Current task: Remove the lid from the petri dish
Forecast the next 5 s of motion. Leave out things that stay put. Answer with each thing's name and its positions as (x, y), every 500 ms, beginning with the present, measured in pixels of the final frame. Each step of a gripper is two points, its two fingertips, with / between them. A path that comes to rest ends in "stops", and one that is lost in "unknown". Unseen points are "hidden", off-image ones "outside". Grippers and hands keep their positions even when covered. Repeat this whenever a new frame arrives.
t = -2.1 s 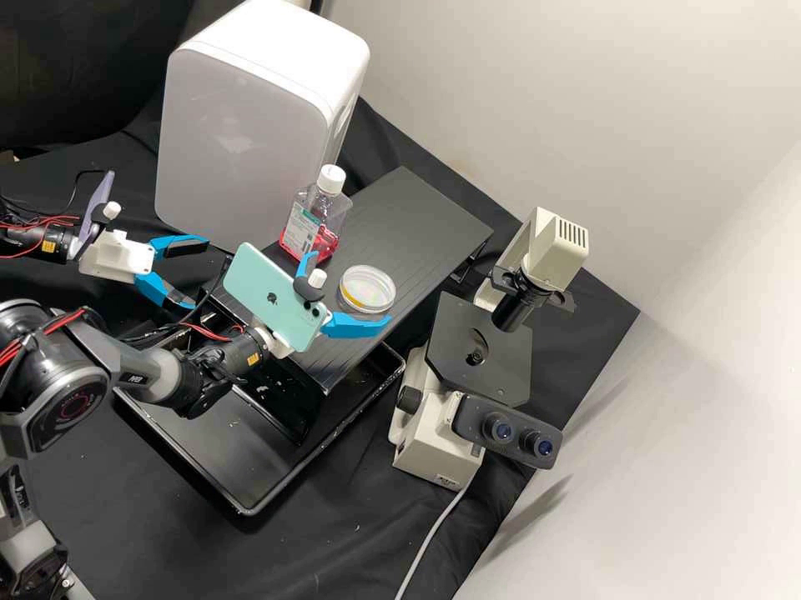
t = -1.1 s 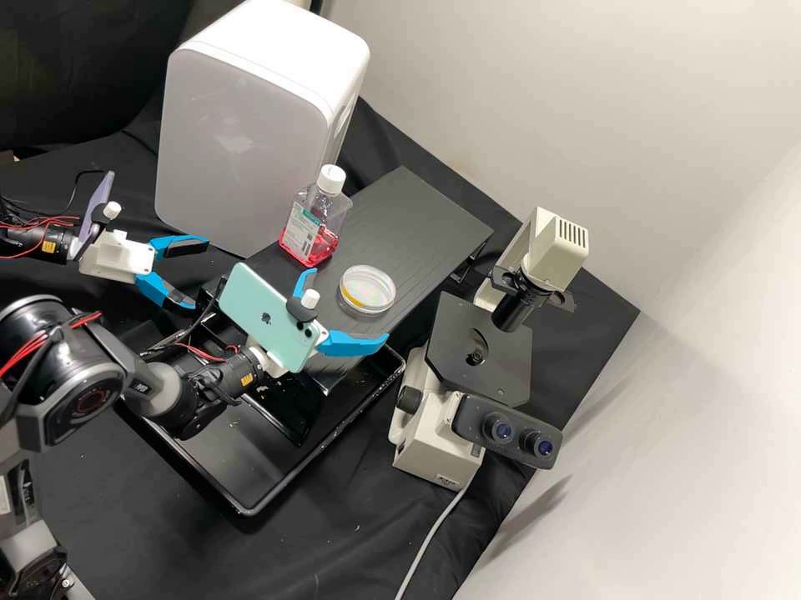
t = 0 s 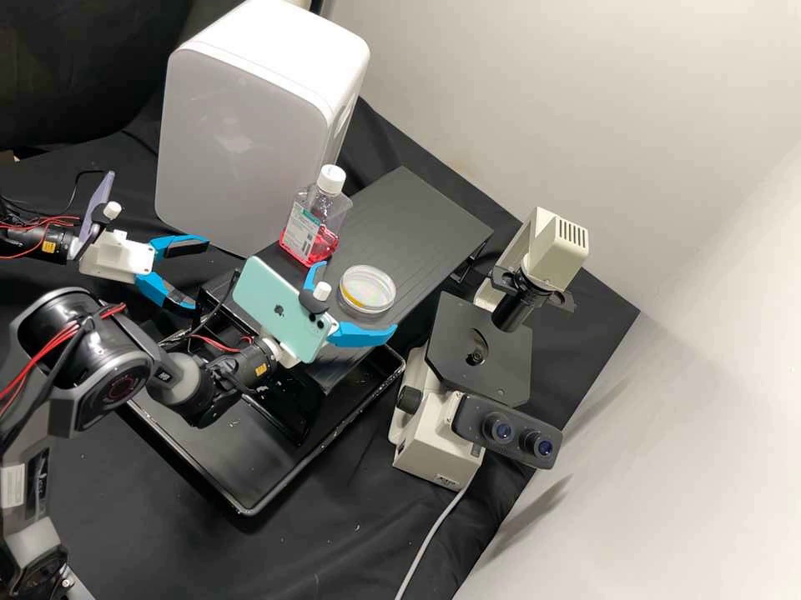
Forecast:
clear petri dish lid with yellow tape: (367, 288) (367, 288) (367, 288) (367, 288) (368, 288) (369, 288) (369, 288) (370, 288) (375, 291) (380, 293) (382, 294)
robot's right gripper: (391, 328)/(323, 267) (389, 321)/(323, 263) (398, 320)/(333, 264) (407, 327)/(344, 268) (410, 324)/(346, 265) (401, 309)/(362, 273) (401, 309)/(362, 273) (401, 309)/(362, 273) (391, 310)/(351, 273) (405, 297)/(362, 249) (363, 313)/(318, 268)

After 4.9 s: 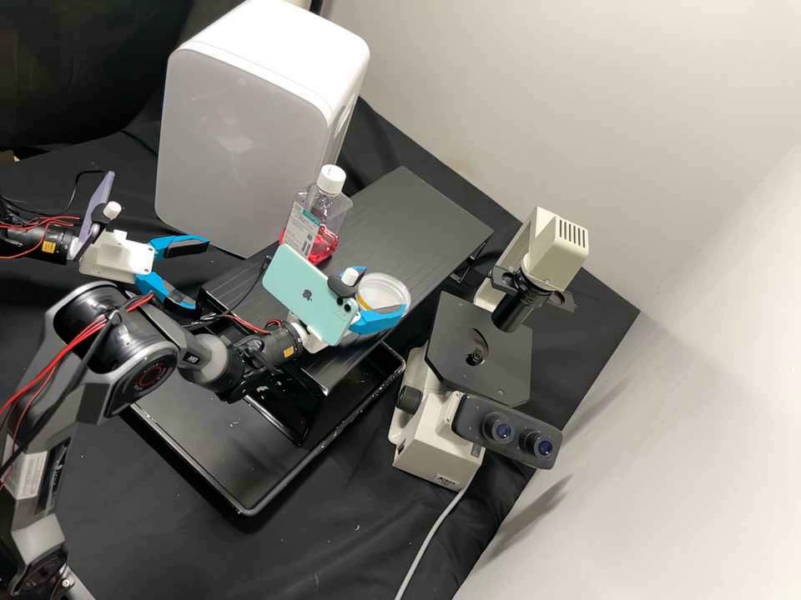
clear petri dish lid with yellow tape: (382, 294) (381, 294) (378, 291) (384, 277) (366, 283) (336, 298) (321, 318) (322, 322) (336, 319) (346, 314) (351, 311)
robot's right gripper: (401, 309)/(362, 273) (396, 309)/(357, 273) (404, 293)/(361, 248) (379, 307)/(335, 260) (340, 335)/(296, 291) (341, 340)/(299, 298) (360, 334)/(320, 294) (368, 320)/(327, 278) stops

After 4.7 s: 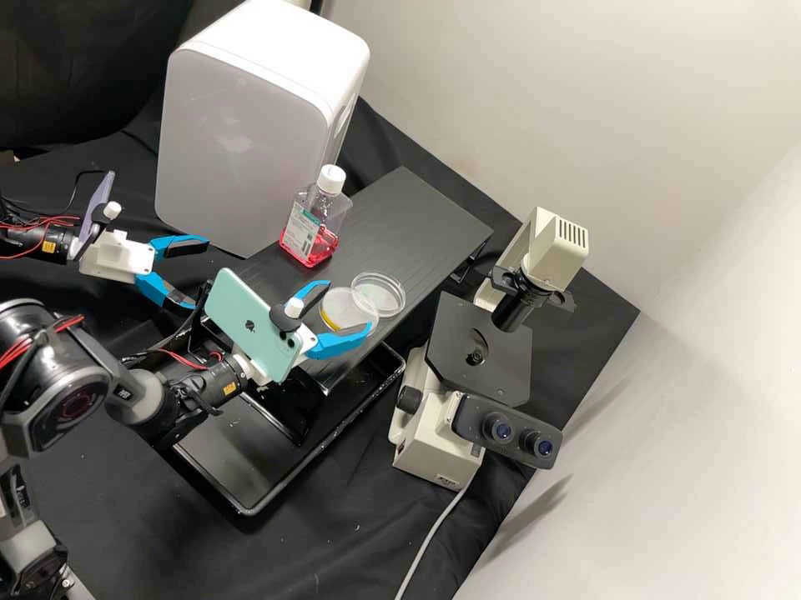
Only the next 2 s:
clear petri dish lid with yellow tape: (349, 311) (353, 311) (357, 310) (356, 305) (335, 284)
robot's right gripper: (365, 329)/(324, 288) (369, 324)/(329, 282) (373, 327)/(334, 285) (369, 322)/(330, 282) (378, 345)/(315, 277)

